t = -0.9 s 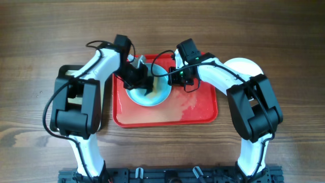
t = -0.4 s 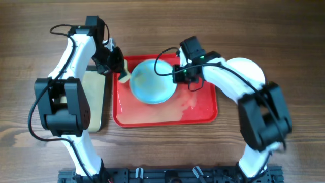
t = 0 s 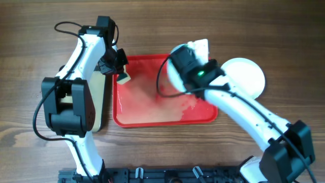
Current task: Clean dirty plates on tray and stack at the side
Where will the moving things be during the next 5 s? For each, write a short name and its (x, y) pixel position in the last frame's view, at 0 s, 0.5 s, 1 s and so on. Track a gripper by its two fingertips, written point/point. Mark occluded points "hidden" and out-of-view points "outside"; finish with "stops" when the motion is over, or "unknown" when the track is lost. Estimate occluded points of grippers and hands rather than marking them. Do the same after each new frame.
light blue plate: (184, 69) (189, 60) (186, 63) (188, 77) (240, 78) stops
green and yellow sponge: (122, 75) (129, 73) (129, 73) (129, 73) (129, 73) (112, 65) (92, 87) (84, 95) stops
robot's left gripper: (123, 72)/(123, 72) (128, 69)/(129, 69) (128, 69)/(129, 69) (128, 69)/(128, 69) (128, 69)/(128, 69) (110, 59)/(110, 59) (83, 87)/(85, 86) (75, 72)/(95, 56) (93, 61)/(116, 46) stops
robot's right gripper: (209, 65)/(209, 65) (203, 60)/(203, 60) (199, 63)/(199, 63) (212, 72)/(212, 72) (260, 87)/(260, 87) (248, 72)/(255, 78) (199, 70)/(209, 70) (199, 68)/(210, 68) (225, 63)/(255, 58) (227, 73)/(259, 63) (215, 99)/(242, 89)

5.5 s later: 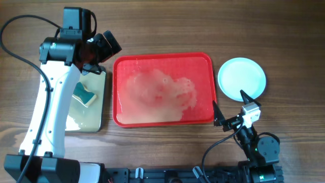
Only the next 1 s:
robot's left gripper: (94, 62)/(116, 46) (95, 51)/(120, 39) (78, 87)/(103, 82)

